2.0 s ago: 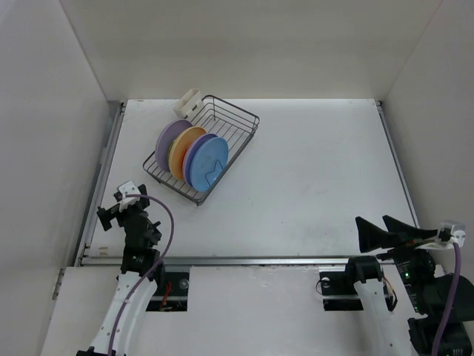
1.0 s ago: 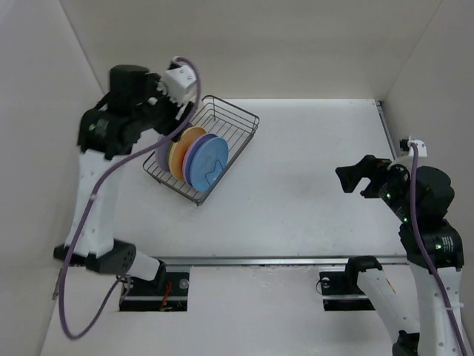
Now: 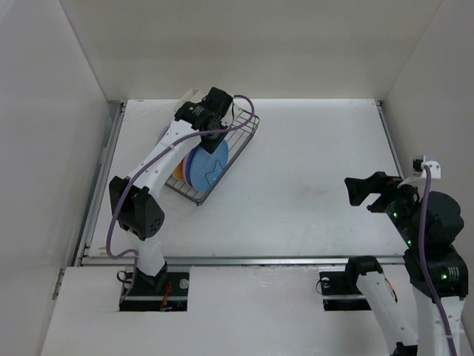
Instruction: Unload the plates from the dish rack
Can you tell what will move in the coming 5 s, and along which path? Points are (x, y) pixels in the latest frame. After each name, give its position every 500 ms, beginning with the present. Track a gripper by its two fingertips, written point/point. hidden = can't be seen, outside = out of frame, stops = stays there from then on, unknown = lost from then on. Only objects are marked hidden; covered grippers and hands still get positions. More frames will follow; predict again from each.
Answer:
blue plate: (209, 164) (208, 164) (217, 129) (282, 180) (286, 187) (289, 191) (293, 194) stops
purple plate: (202, 160) (202, 160) (202, 160) (202, 160) (202, 160) (202, 160) (202, 160) (202, 160) (200, 158) (205, 158) (240, 192)
robot's left gripper: (202, 145)/(208, 149) (198, 147)/(200, 148) (195, 113)/(197, 114) (264, 159)/(266, 160) (272, 173)/(278, 177) (263, 161)/(276, 170) (178, 129)/(196, 139) (182, 145)/(190, 149) (186, 148)/(189, 150) (186, 137)/(189, 138) (212, 131)/(213, 132)
robot's right gripper: (347, 177)/(374, 179) (349, 180)/(376, 181) (353, 178)/(380, 180) (354, 168)/(379, 173) (357, 139)/(382, 149) (356, 148)/(380, 158) (326, 184)/(343, 197) (325, 189)/(344, 204) (326, 187)/(344, 201) (331, 179)/(349, 193) (337, 164)/(356, 178)

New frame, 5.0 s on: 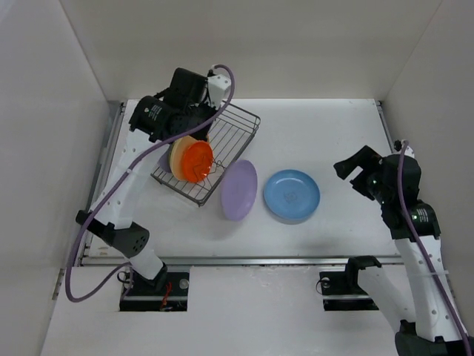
purple plate: (239, 190) (252, 241) (252, 241) (252, 241) (249, 241) (244, 241) (244, 241) (243, 241) (242, 239) (241, 237) (240, 236)
robot's left gripper: (207, 130)/(209, 131) (217, 159)/(233, 178) (210, 197)/(225, 219) (210, 216)/(224, 235) (210, 223)/(224, 242) (211, 235)/(226, 248) (212, 235)/(227, 247) (212, 235)/(227, 248) (212, 236)/(228, 248) (211, 236)/(226, 247) (209, 234)/(224, 246)
robot's right gripper: (337, 165)/(356, 178) (329, 173)/(348, 185) (294, 219)/(311, 226) (268, 229)/(289, 234) (260, 232)/(280, 237) (264, 233)/(279, 238) (270, 246)/(285, 254) (248, 254)/(266, 263) (250, 252)/(263, 259) (252, 247)/(263, 250) (249, 245)/(262, 249)

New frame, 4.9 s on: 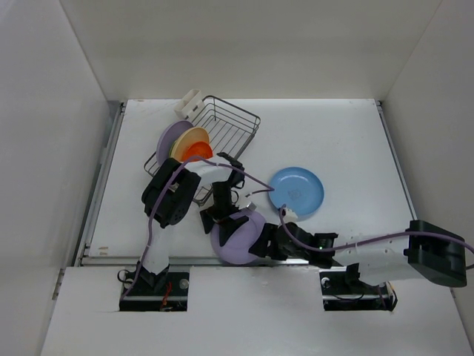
purple plate: (239, 237) (243, 234) (241, 227) (254, 219) (281, 196) (308, 188) (303, 189) (301, 192) stops
robot's left gripper: (209, 234)/(223, 246) (214, 233)/(229, 244) (213, 229)/(228, 239) (230, 205)/(241, 221) (204, 150)/(223, 166) (171, 161)/(195, 170) (167, 161)/(192, 170) (168, 161)/(192, 169) (166, 157)/(191, 167) (179, 151)/(198, 162) (184, 150)/(203, 164)
robot's right gripper: (249, 249)/(261, 251) (255, 237)/(266, 243) (254, 233)/(262, 236) (252, 221)/(252, 221) (263, 198)/(263, 198) (284, 188)/(284, 188) (284, 185)/(284, 185) (269, 191)/(282, 190) (273, 172)/(295, 173) (278, 186)/(300, 187) (284, 181)/(305, 185)

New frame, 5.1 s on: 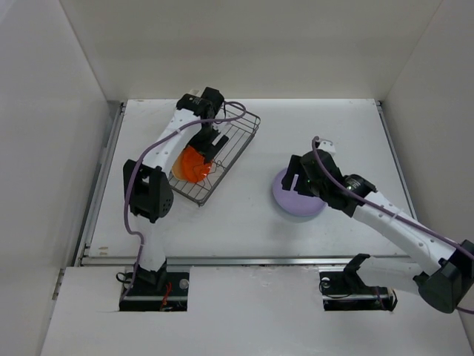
small orange plate: (196, 162) (199, 162) (196, 143) (231, 163) (242, 212) (240, 223) stops
tan plate: (190, 154) (190, 154) (190, 154) (190, 154) (190, 154) (190, 154) (189, 152) (193, 156) (194, 156) (193, 154) (194, 145)
robot's left gripper: (186, 149)/(205, 163) (191, 158)/(193, 160) (187, 141)/(189, 142) (220, 149)/(222, 151) (235, 205)/(236, 207) (225, 210)/(233, 217) (235, 184)/(246, 197) (218, 150)/(237, 167) (183, 135)/(206, 150) (185, 145)/(189, 147) (179, 126)/(183, 129)
robot's right gripper: (284, 181)/(305, 185) (286, 181)/(308, 186) (289, 183)/(311, 189) (295, 180)/(317, 188) (296, 182)/(318, 189) (296, 185)/(316, 193) (297, 180)/(318, 188) (300, 184)/(320, 192) (299, 186)/(320, 193) (300, 188)/(321, 195) (302, 188)/(323, 196)

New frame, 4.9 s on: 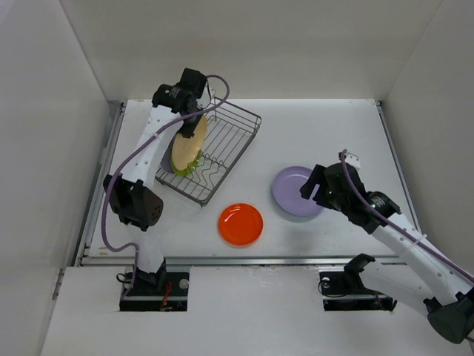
tan plate: (189, 143) (217, 152) (246, 171) (249, 184) (253, 191) (261, 191) (281, 183) (297, 180) (301, 185) (300, 189) (300, 189)
robot's left gripper: (180, 132)/(185, 135) (191, 133)/(194, 134) (224, 155)/(226, 156) (230, 168)/(232, 170) (235, 174)/(237, 175) (235, 173)/(243, 180) (218, 157)/(239, 175) (191, 150)/(216, 166) (191, 150)/(215, 166) (193, 147)/(217, 162) (185, 146)/(210, 161)
robot's right gripper: (302, 189)/(323, 196) (292, 189)/(311, 193) (288, 189)/(306, 189) (286, 197)/(304, 196) (278, 192)/(293, 193) (283, 193)/(283, 193) (306, 193)/(306, 194) (325, 191)/(325, 192) (314, 189)/(328, 202) (314, 191)/(329, 202) (288, 180)/(302, 185)

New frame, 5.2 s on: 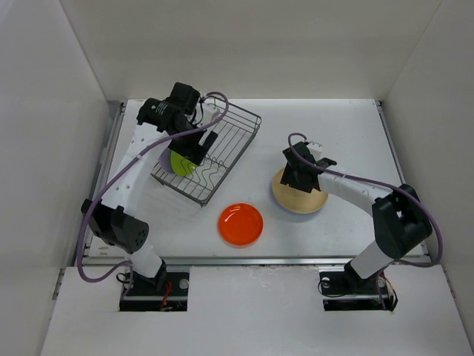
small green plate: (186, 155) (186, 155) (186, 155) (189, 145) (193, 125) (214, 144) (237, 207) (240, 223) (243, 227) stops
robot's left gripper: (179, 150)/(200, 163) (175, 146)/(192, 158) (172, 151)/(185, 159) (176, 149)/(178, 150) (178, 125)/(180, 126) (198, 144)/(200, 145) (226, 198)/(227, 200) (223, 207)/(228, 218) (218, 196)/(227, 215) (175, 182)/(195, 207) (154, 165)/(182, 180)
robot's right gripper: (287, 182)/(301, 187) (285, 177)/(300, 182) (289, 184)/(304, 189) (289, 187)/(304, 192) (290, 184)/(305, 189) (296, 189)/(311, 195) (300, 193)/(315, 199) (300, 193)/(316, 199) (305, 195)/(322, 202) (318, 201)/(334, 208) (322, 203)/(337, 210)

